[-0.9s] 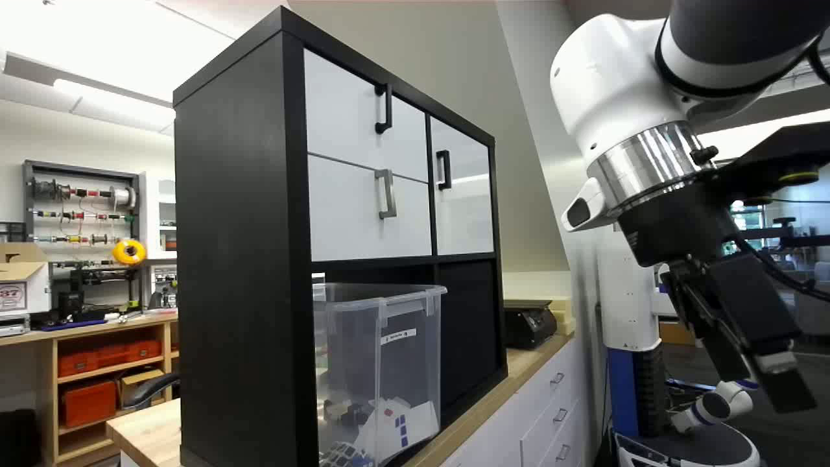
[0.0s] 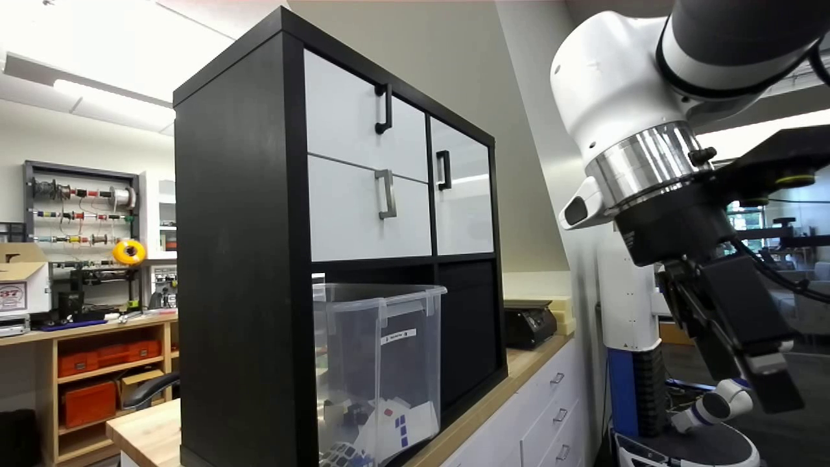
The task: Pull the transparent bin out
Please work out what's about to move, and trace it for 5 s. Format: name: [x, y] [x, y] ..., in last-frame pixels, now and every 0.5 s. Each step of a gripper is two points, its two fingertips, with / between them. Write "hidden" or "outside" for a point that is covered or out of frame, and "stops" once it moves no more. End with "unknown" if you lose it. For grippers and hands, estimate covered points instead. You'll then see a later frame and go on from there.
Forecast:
gripper: [726, 379]/[780, 410] [652, 365]/[684, 398] [565, 333]/[579, 364] [503, 311]/[511, 339] [485, 308]/[490, 336] [485, 308]/[490, 336] [482, 303]/[490, 334] [464, 296]/[471, 327] [434, 295]/[435, 326] [408, 288]/[407, 318] [393, 276]/[399, 308]

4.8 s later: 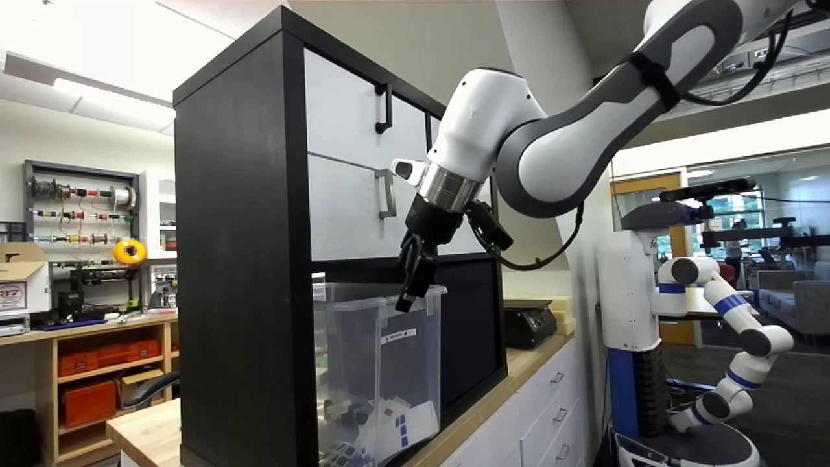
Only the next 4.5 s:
transparent plastic bin: [358, 372] [358, 372] [358, 372] [358, 372] [363, 373] [375, 377] [386, 380] stops
gripper: [398, 279]/[401, 310] [389, 281]/[399, 315] [385, 296]/[398, 331] [381, 304]/[389, 324] [382, 306]/[390, 321] [404, 308]/[414, 323] [432, 309]/[445, 325] [437, 277]/[464, 310] [449, 270]/[479, 305] [465, 259]/[483, 283]

